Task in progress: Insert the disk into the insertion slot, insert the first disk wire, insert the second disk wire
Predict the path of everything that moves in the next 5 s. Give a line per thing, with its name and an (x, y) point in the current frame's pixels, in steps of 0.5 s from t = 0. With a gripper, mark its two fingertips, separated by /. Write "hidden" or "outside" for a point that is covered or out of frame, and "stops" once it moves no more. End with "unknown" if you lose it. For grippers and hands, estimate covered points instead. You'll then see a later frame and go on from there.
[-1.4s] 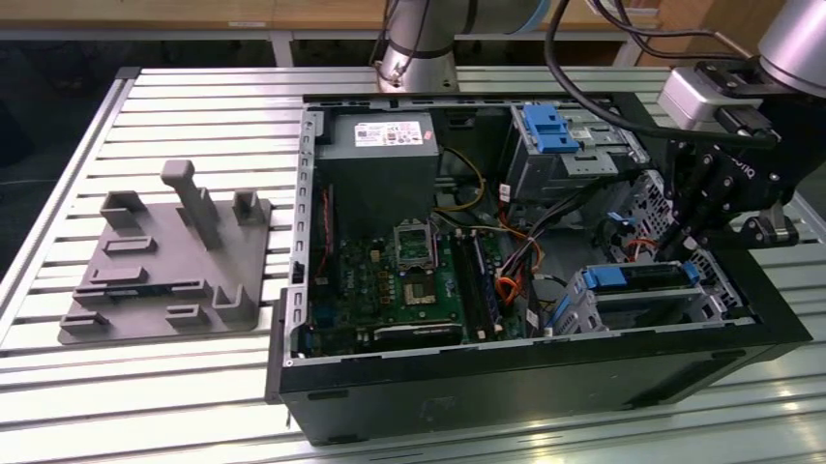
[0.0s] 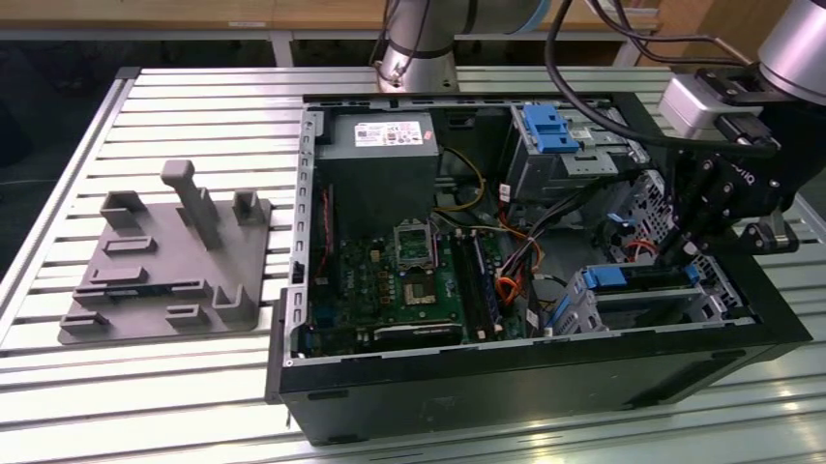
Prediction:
gripper: (666, 256)/(670, 262) (665, 257)/(669, 263) (665, 259)/(668, 264) (664, 259)/(668, 265) (663, 260)/(667, 266) (663, 261)/(667, 267) (662, 262)/(666, 268) (662, 264)/(665, 269) (661, 267)/(665, 272) (664, 249)/(679, 271) (677, 234)/(693, 257)

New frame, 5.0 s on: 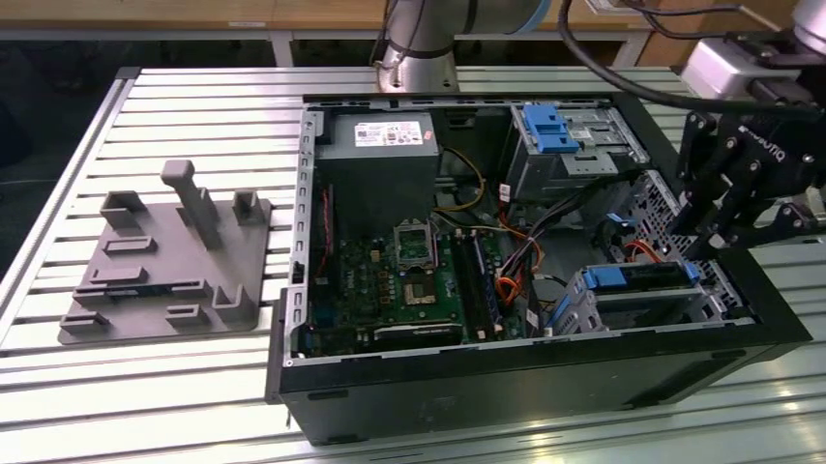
gripper: (677, 234)/(693, 257) (682, 228)/(699, 250) (682, 227)/(699, 250) (682, 227)/(699, 249) (681, 226)/(698, 249) (681, 226)/(698, 248) (681, 225)/(697, 248) (681, 225)/(697, 247) (675, 216)/(691, 238) (674, 215)/(691, 236) (678, 223)/(696, 242)

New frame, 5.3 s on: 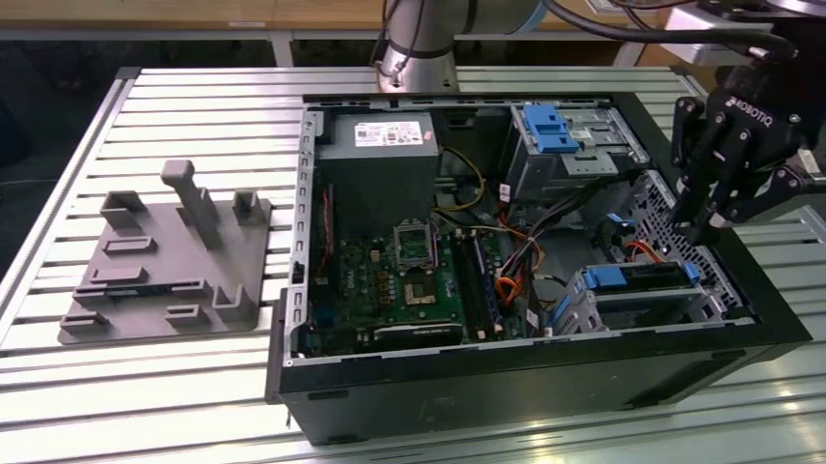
gripper: (678, 223)/(696, 242) (672, 218)/(690, 237) (668, 215)/(686, 232) (661, 211)/(678, 227) (643, 210)/(659, 226) (623, 205)/(638, 220) (613, 208)/(627, 223) (609, 213)/(623, 227) stops

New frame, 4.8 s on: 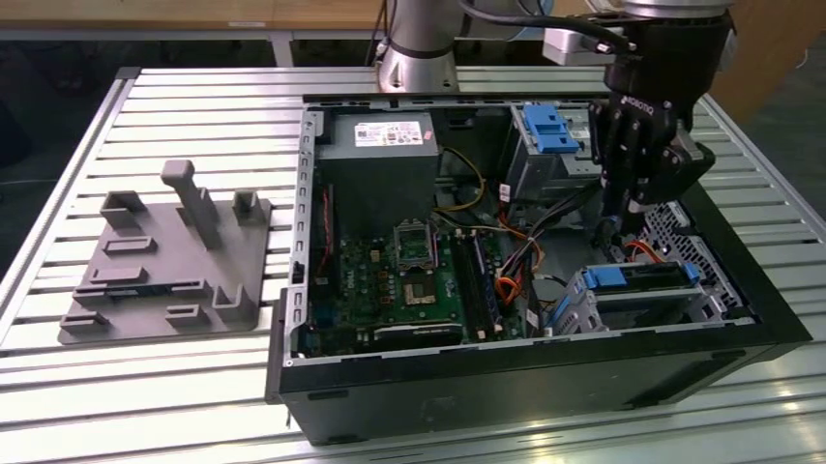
gripper: (608, 216)/(623, 231) (608, 217)/(623, 232) (609, 218)/(624, 232) (611, 220)/(626, 234) (611, 221)/(626, 235) (611, 222)/(626, 235) (613, 225)/(623, 235) (612, 226)/(622, 236) stops

